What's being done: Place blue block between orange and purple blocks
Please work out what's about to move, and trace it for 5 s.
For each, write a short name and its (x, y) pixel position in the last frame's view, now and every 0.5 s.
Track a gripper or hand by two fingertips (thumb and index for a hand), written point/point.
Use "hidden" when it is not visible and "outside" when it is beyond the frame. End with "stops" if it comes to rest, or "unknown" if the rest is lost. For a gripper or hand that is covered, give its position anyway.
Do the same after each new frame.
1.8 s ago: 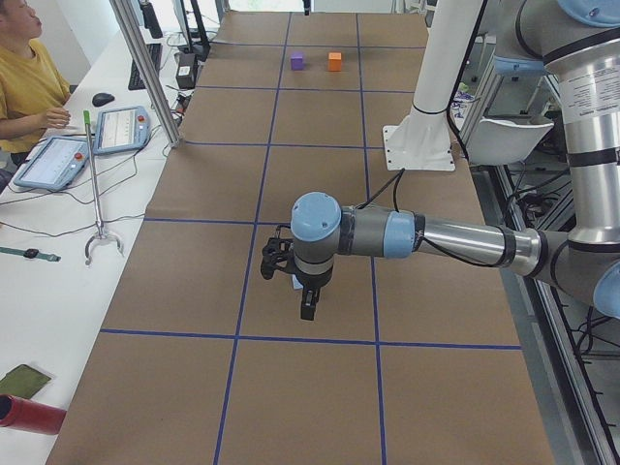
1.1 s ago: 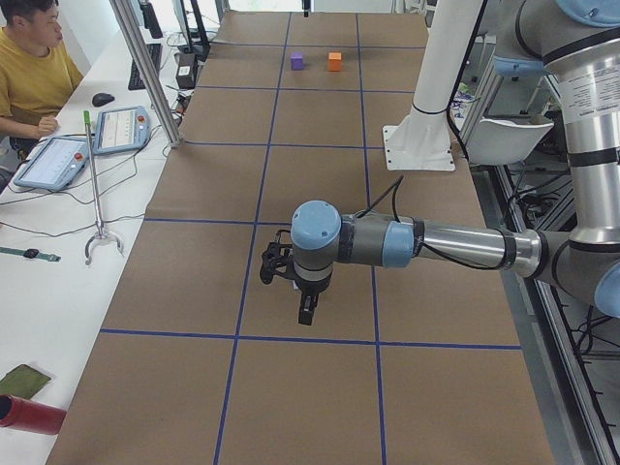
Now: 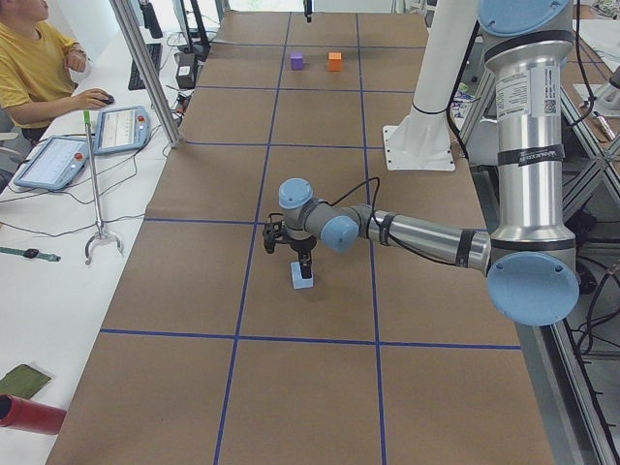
light blue block: (302, 275) (302, 275) (301, 263) (298, 223) (295, 183) (297, 136) (302, 117) (307, 117) stops
hand on the right: (67, 60)/(70, 67) (81, 63)/(83, 70) (96, 62)/(100, 68) (118, 51)/(125, 54) (139, 40)/(149, 41) (148, 45)/(157, 46) (147, 49)/(156, 50) (144, 48)/(152, 48) (139, 49)/(147, 49) (133, 52)/(140, 52) (126, 55)/(134, 56)
robot's left gripper: (308, 277)/(306, 252) (303, 284)/(301, 260) (303, 286)/(302, 263) (306, 276)/(305, 261) (298, 203)/(296, 189) (303, 138)/(301, 127) (307, 115)/(308, 106) (314, 119)/(315, 111) (311, 115)/(313, 102) (296, 115)/(297, 100) (287, 135)/(288, 118)
robot's right gripper: (309, 23)/(307, 17) (310, 24)/(307, 18) (310, 24)/(307, 19) (309, 25)/(306, 19) (308, 31)/(305, 25) (306, 37)/(303, 32) (305, 40)/(303, 35) (305, 41)/(302, 36) (302, 46)/(301, 41) (300, 73)/(300, 66) (304, 98)/(305, 89)

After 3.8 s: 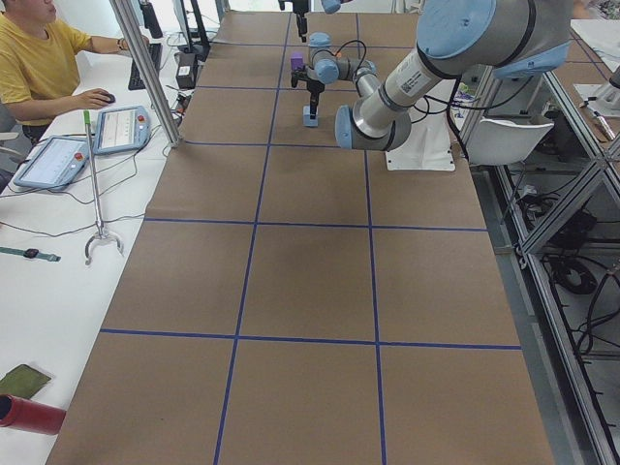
light blue block: (310, 117) (310, 117) (310, 117) (310, 117) hidden hidden hidden hidden (301, 45) (304, 43) (307, 40)
hand on the right: (141, 47)/(149, 47) (135, 51)/(143, 51) (128, 54)/(136, 54) (122, 57)/(130, 58) stops
robot's left gripper: (313, 119)/(314, 108) (302, 111)/(304, 97) (288, 130)/(289, 112) (287, 141)/(287, 123) (287, 144)/(287, 126) (288, 147)/(288, 129) (288, 152)/(288, 134) stops
robot's right gripper: (304, 43)/(301, 38) (301, 61)/(300, 55) (302, 90)/(303, 83) (307, 107)/(309, 98) (312, 114)/(313, 105) (312, 120)/(313, 109) (312, 125)/(313, 115) (305, 98)/(307, 93) (302, 59)/(304, 54) (308, 44)/(309, 39) (310, 44)/(311, 39)

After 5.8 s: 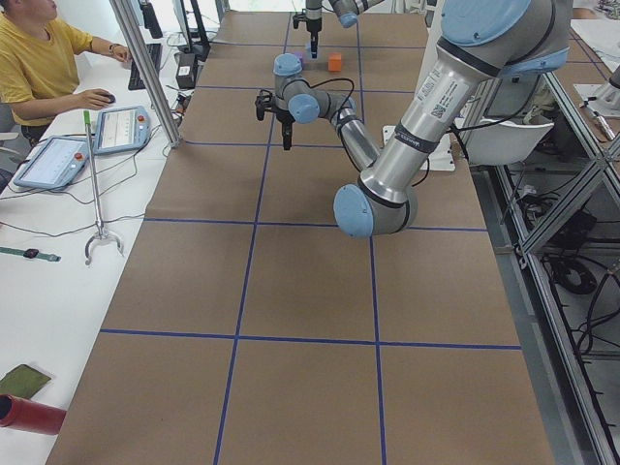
robot's left gripper: (287, 150)/(287, 131) (287, 150)/(287, 131) (287, 150)/(287, 131) (287, 150)/(287, 131) (287, 150)/(286, 131) (278, 160)/(279, 141) (267, 210)/(275, 189) (245, 282)/(261, 255) (258, 302)/(272, 273) (258, 324)/(272, 293) (260, 337)/(274, 305)
robot's right gripper: (315, 58)/(315, 52) (316, 64)/(317, 59) (316, 66)/(317, 60) (317, 67)/(318, 62) (317, 68)/(318, 60) (314, 55)/(316, 47) (309, 31)/(309, 25) (302, 24)/(302, 16) (296, 20)/(296, 12) (300, 20)/(299, 13) (302, 20)/(300, 12)

